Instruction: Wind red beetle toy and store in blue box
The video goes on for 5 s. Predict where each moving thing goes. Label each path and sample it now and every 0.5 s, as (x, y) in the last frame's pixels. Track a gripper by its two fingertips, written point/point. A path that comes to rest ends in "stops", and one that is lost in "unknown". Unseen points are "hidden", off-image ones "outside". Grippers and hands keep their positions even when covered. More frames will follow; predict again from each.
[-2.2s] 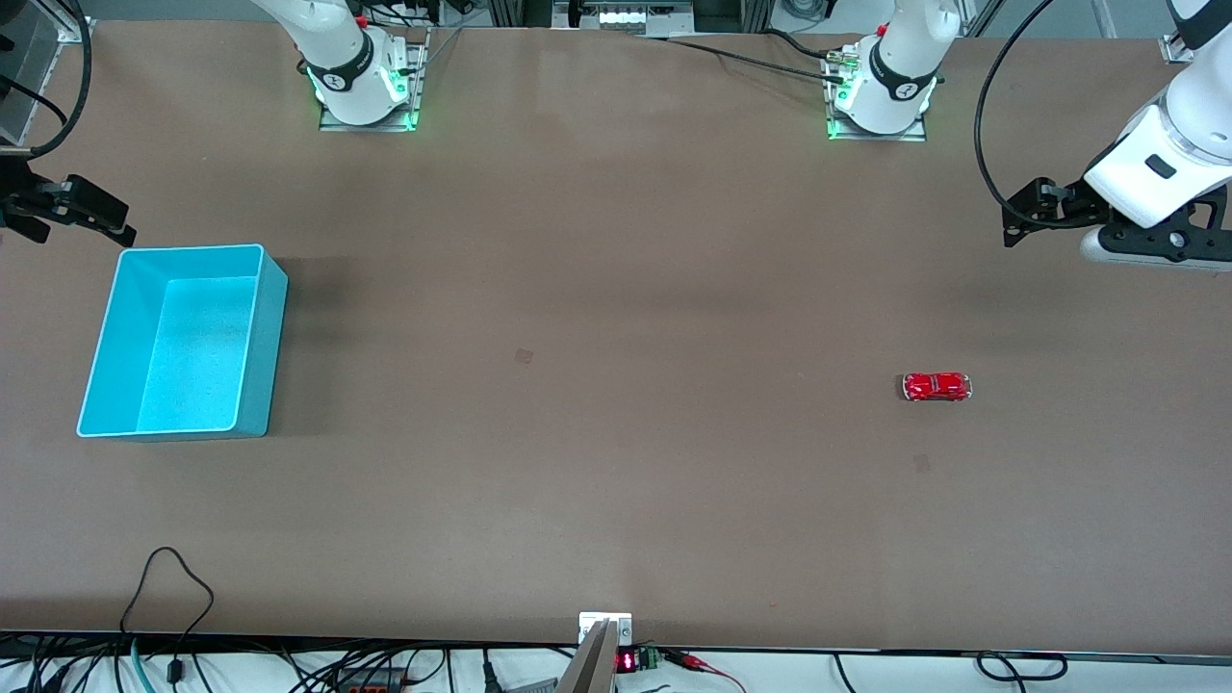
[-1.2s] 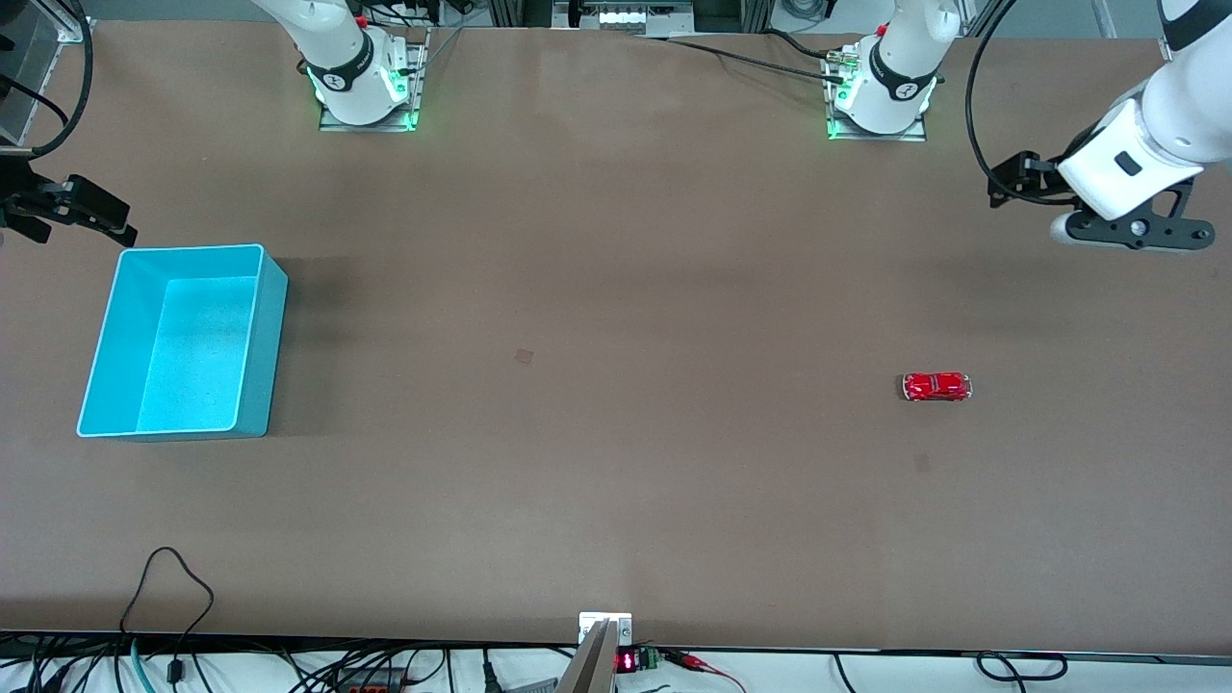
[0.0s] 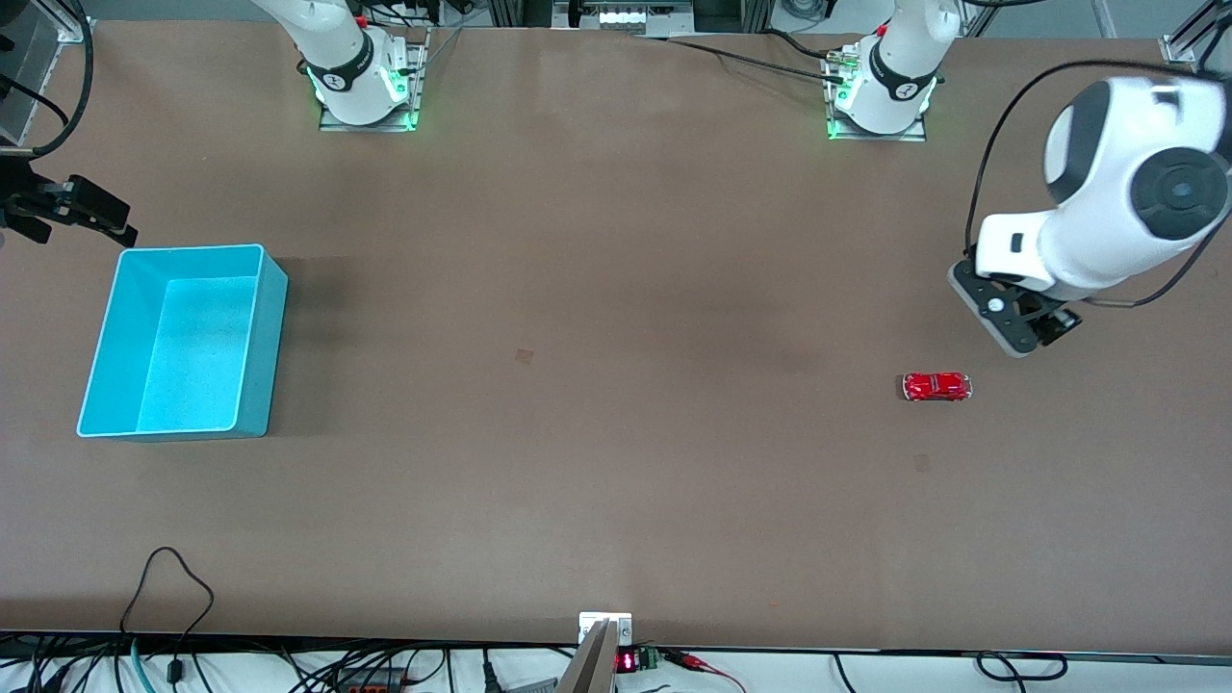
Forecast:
robot's left gripper: (974, 278)/(1016, 328) (968, 333)/(993, 384) (951, 353)/(971, 401) (946, 353)/(964, 401) (942, 354)/(960, 403) (938, 356)/(955, 404) (938, 356)/(954, 405) (937, 356)/(954, 405) (933, 353)/(949, 402) (942, 359)/(953, 403) (943, 374)/(949, 397)

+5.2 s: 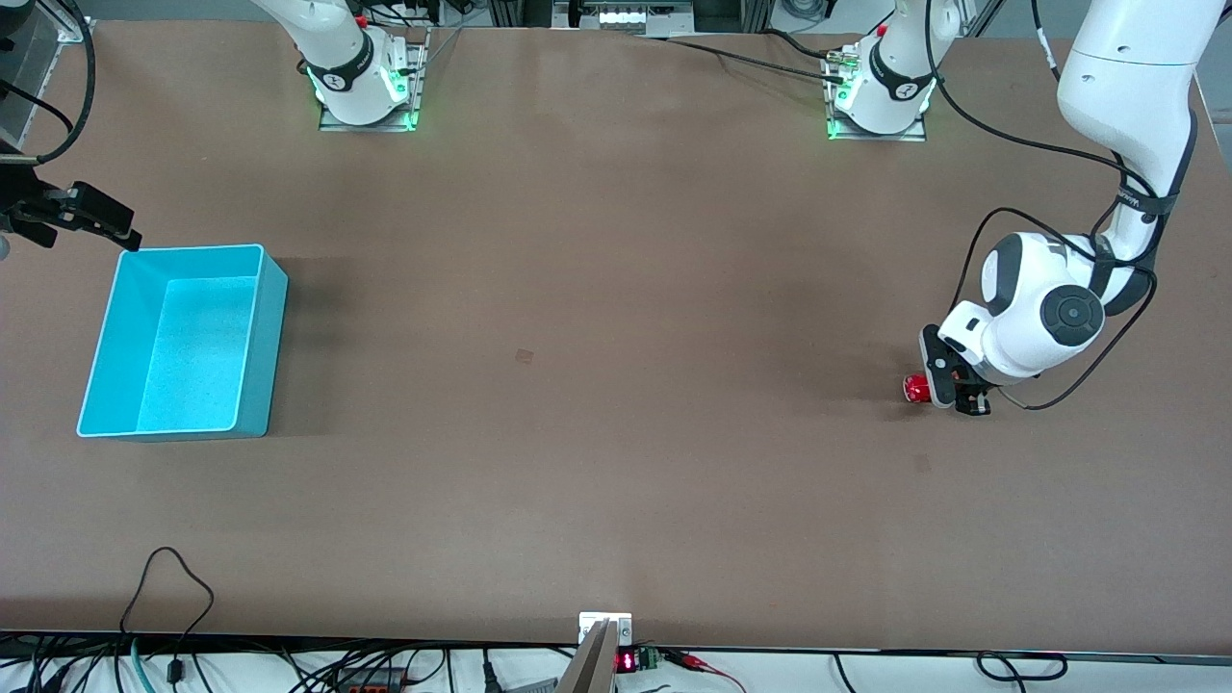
red beetle toy car: (937, 389) (963, 389) (988, 389) (1002, 389) (1011, 389) (1014, 389) (954, 389) (778, 386) (573, 381) (423, 376) (339, 374)
robot's left gripper: (944, 374)/(949, 397) (966, 375)/(972, 398) (998, 375)/(1005, 398) (1004, 376)/(1010, 398) (1016, 376)/(1022, 398) (1022, 376)/(1028, 398) (1023, 368)/(1037, 417) (1026, 359)/(1041, 410) (1049, 325)/(1076, 376) (1067, 298)/(1112, 345) (1080, 254)/(1136, 298)

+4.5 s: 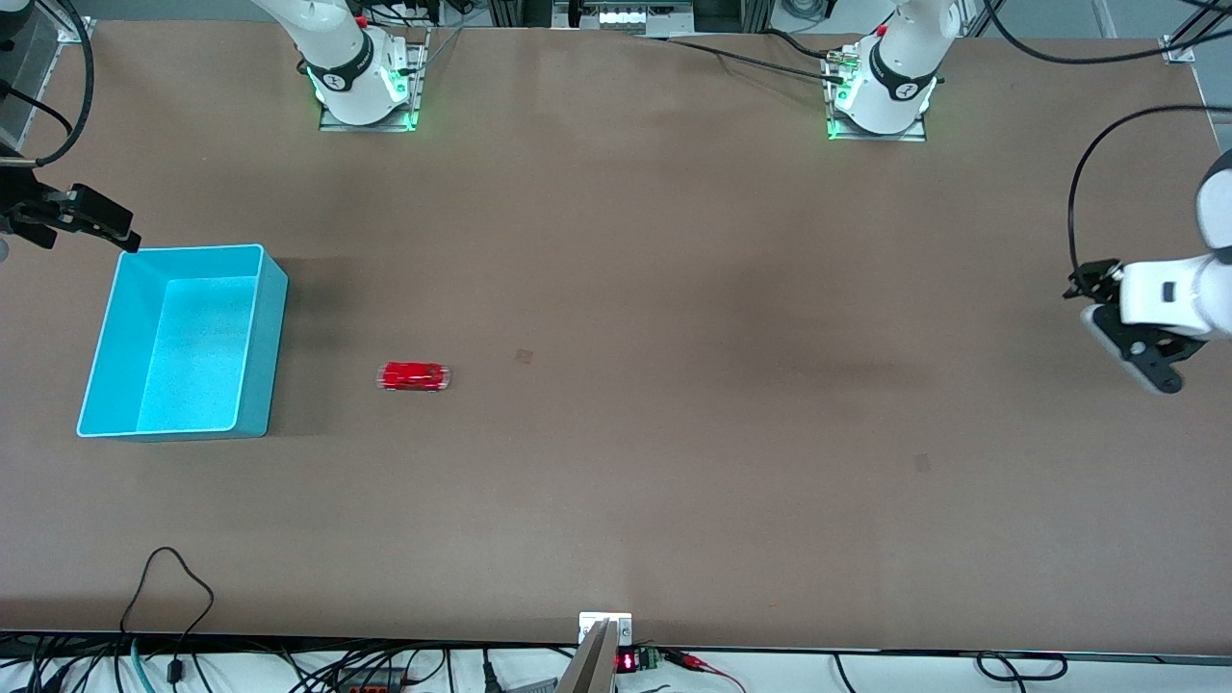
red beetle toy car: (414, 375) (335, 373) (310, 373) stops
robot's left gripper: (1070, 294)/(1115, 341) (1078, 254)/(1134, 297) (1045, 253)/(1111, 282) (1034, 268)/(1110, 275) (1052, 234)/(1132, 240) (1019, 225)/(1096, 231) (1016, 223)/(1092, 231) (1011, 222)/(1087, 230) stops
robot's right gripper: (56, 242)/(133, 245) (56, 242)/(133, 246) (63, 251)/(139, 255) (85, 261)/(159, 264) (149, 294)/(218, 293) (181, 338)/(244, 318) (229, 392)/(277, 353) (254, 407)/(286, 360) (286, 398)/(305, 348) (293, 398)/(302, 349) (310, 397)/(317, 349)

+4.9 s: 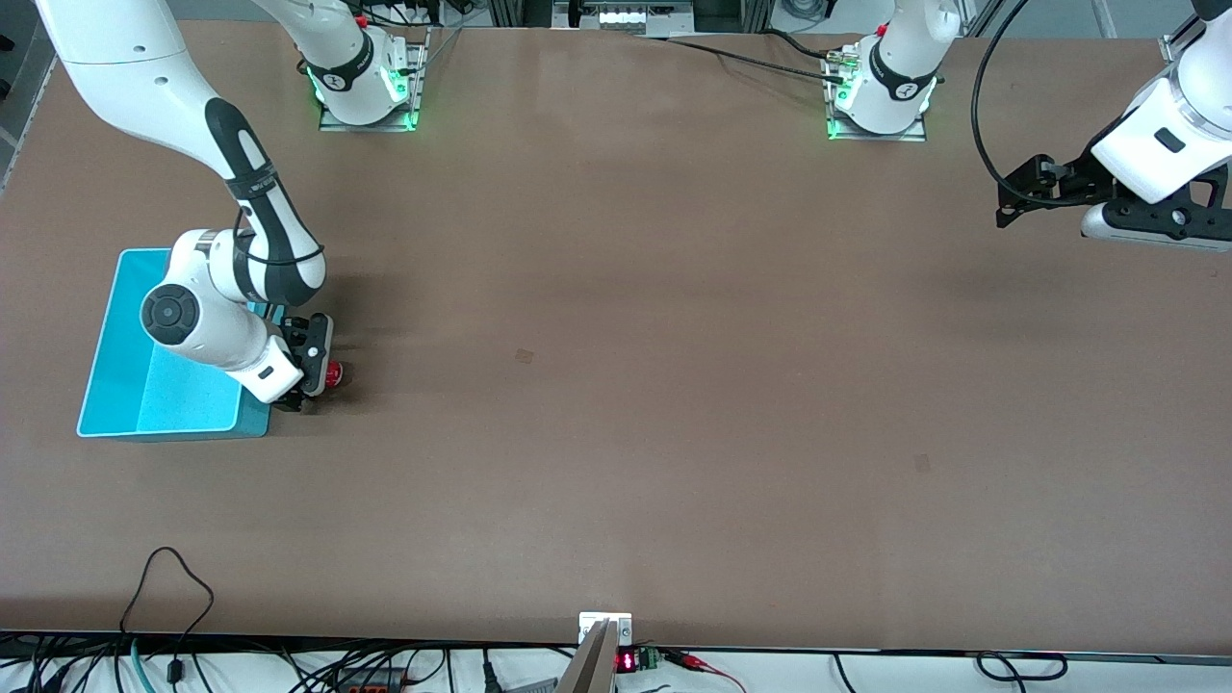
red beetle toy car: (310, 373) (311, 377) (310, 390) (282, 396) (244, 381) (229, 365) (215, 349) (208, 340) stops
robot's right gripper: (307, 397)/(315, 348) (311, 391)/(316, 357) (317, 406)/(327, 381) (277, 414)/(299, 394) (209, 380)/(237, 371) (151, 344)/(177, 341) (185, 346)/(209, 345) (193, 347)/(222, 345) (149, 360)/(202, 353) (131, 343)/(187, 330) (127, 316)/(189, 309)

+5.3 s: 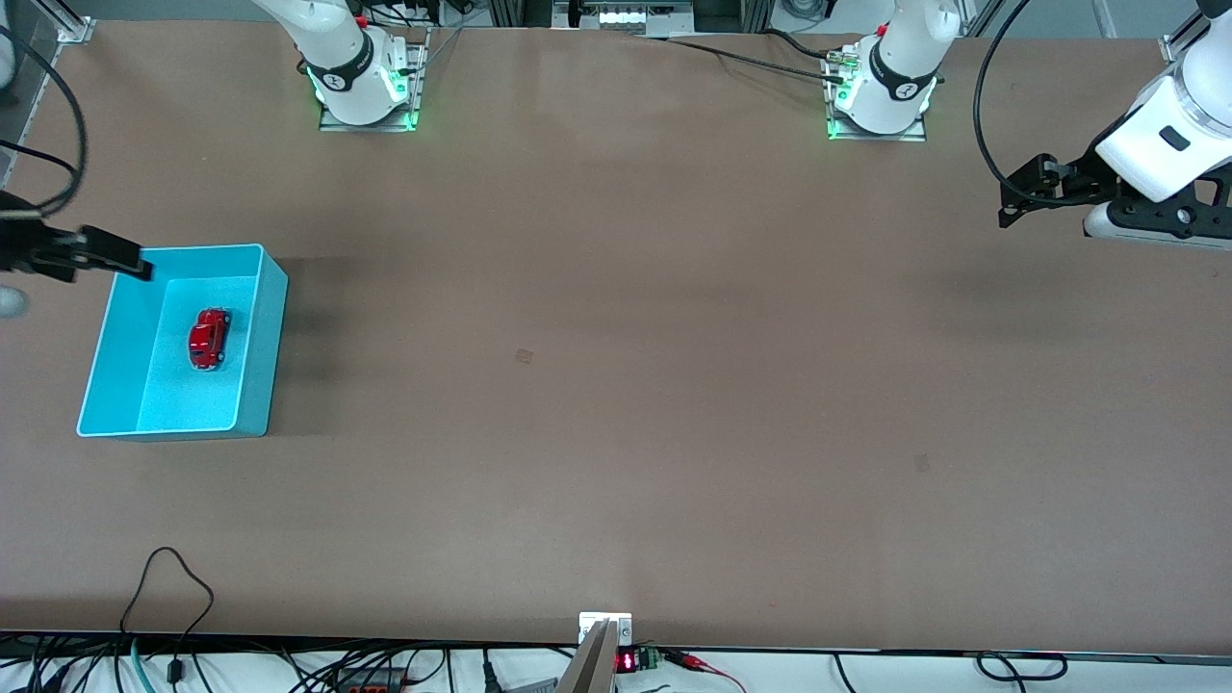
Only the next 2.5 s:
robot's right gripper: (79, 275)/(149, 274) (60, 255)/(130, 261) (61, 242)/(132, 248) (72, 210)/(143, 215) (75, 199)/(146, 204) (69, 199)/(141, 204)

